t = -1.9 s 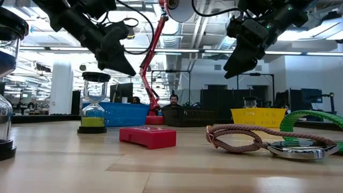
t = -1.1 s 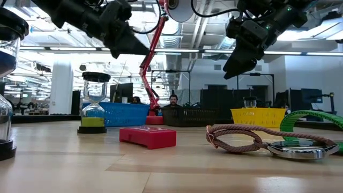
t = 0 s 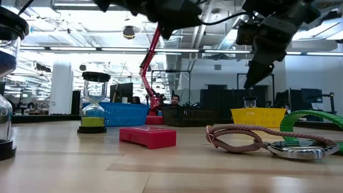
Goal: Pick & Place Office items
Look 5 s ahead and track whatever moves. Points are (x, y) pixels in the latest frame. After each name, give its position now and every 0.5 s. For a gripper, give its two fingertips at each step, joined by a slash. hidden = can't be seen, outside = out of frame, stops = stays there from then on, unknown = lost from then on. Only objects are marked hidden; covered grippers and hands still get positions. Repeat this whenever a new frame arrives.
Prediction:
red rectangular box: (148, 137) (148, 137) (148, 137) (148, 137) (148, 137) (148, 137) (147, 137) (147, 136) (183, 61) (187, 61) (185, 98)
robot's left gripper: (203, 21)/(202, 12) (195, 50)/(189, 43) (168, 116)/(158, 114) (167, 113)/(159, 112) (185, 102)/(181, 99) (179, 110)/(155, 106) (150, 144)/(119, 150) (153, 139)/(136, 143) (186, 66)/(179, 66) (190, 62)/(186, 66) (186, 98)/(182, 102)
robot's right gripper: (248, 79)/(246, 89) (282, 72)/(270, 88) (304, 56)/(281, 78) (319, 46)/(285, 71) (302, 51)/(276, 74) (296, 55)/(271, 75) (297, 56)/(272, 75) (297, 56)/(272, 75) (297, 56)/(272, 76) (294, 55)/(270, 75) (272, 61)/(255, 77)

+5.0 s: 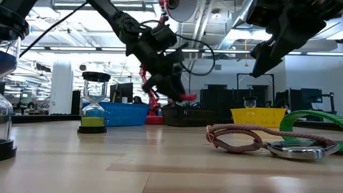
robot's left gripper: (186, 98)/(182, 102) (185, 106)/(180, 111) (184, 106)/(179, 112) (184, 87)/(182, 90) (176, 88)/(176, 88) (179, 86)/(179, 86) (185, 79)/(185, 79) (186, 75)/(186, 75) (185, 66)/(185, 66) (154, 43)/(154, 42) (121, 42)/(121, 41)
robot's right gripper: (272, 61)/(255, 77) (271, 61)/(255, 77) (271, 61)/(255, 77) (271, 61)/(255, 77) (272, 61)/(255, 77) (272, 61)/(255, 77) (272, 61)/(255, 77) (267, 62)/(252, 77) (227, 52)/(222, 65) (226, 50)/(221, 64) (226, 49)/(220, 63)

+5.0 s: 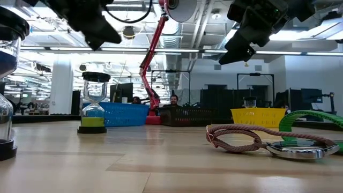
hourglass with yellow-green sand: (94, 103) (94, 103) (95, 102) (89, 103) (88, 103) (89, 102) (130, 89) (181, 73) (213, 92) (220, 109) (220, 109)
robot's left gripper: (121, 42)/(121, 41) (102, 66)/(92, 56) (110, 77)/(97, 72) (112, 74)/(101, 70) (103, 89)/(92, 87) (104, 87)/(96, 84) (122, 74)/(119, 69) (178, 47)/(180, 43) (223, 82)/(228, 81) (224, 94)/(230, 94) (223, 93)/(230, 93)
robot's right gripper: (226, 49)/(220, 63) (226, 49)/(220, 63) (226, 49)/(220, 63) (226, 50)/(221, 64) (226, 50)/(221, 64) (226, 50)/(221, 64) (226, 52)/(221, 65) (252, 42)/(247, 56) (263, 49)/(259, 61) stops

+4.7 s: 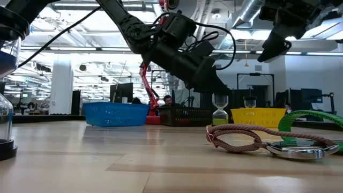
robot's left gripper: (223, 94)/(230, 94) (224, 77)/(231, 75) (207, 46)/(212, 40) (176, 63)/(177, 58) (172, 53)/(172, 47) stops
robot's right gripper: (263, 49)/(259, 61) (263, 49)/(259, 61) (253, 39)/(249, 53) (248, 35)/(246, 49) (245, 32)/(241, 44) (244, 30)/(240, 43) (232, 50)/(228, 58) (219, 80)/(218, 83) (215, 88)/(213, 93) (217, 81)/(214, 87) (219, 81)/(213, 86)

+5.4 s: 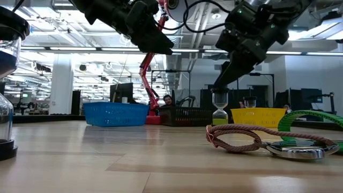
robot's right gripper: (217, 85)/(212, 90) (217, 85)/(212, 89) (219, 87)/(213, 90) (223, 90)/(216, 93) (223, 84)/(215, 88) (220, 82)/(213, 85) (216, 79)/(210, 83) (218, 95)/(212, 98) (218, 99)/(212, 101) stops

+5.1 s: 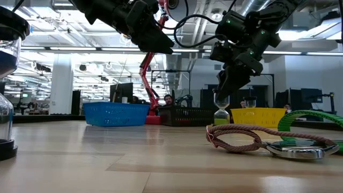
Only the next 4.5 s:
hourglass with yellow-green sand: (222, 109) (222, 109) (222, 109) (223, 108) (218, 85) (236, 66) (251, 63) (258, 84) (258, 98) (253, 102)
robot's left gripper: (173, 52)/(173, 46) (173, 52)/(173, 46) (173, 52)/(173, 46) (173, 52)/(173, 46) (173, 52)/(173, 46) (168, 60)/(168, 55) stops
robot's right gripper: (217, 100)/(214, 102) (218, 100)/(214, 102) (218, 100)/(214, 102) (218, 98)/(215, 100) (213, 76)/(211, 79) (221, 51)/(221, 55) (249, 51)/(251, 53) (251, 79)/(256, 80) (245, 91)/(252, 92) (243, 97)/(252, 98)

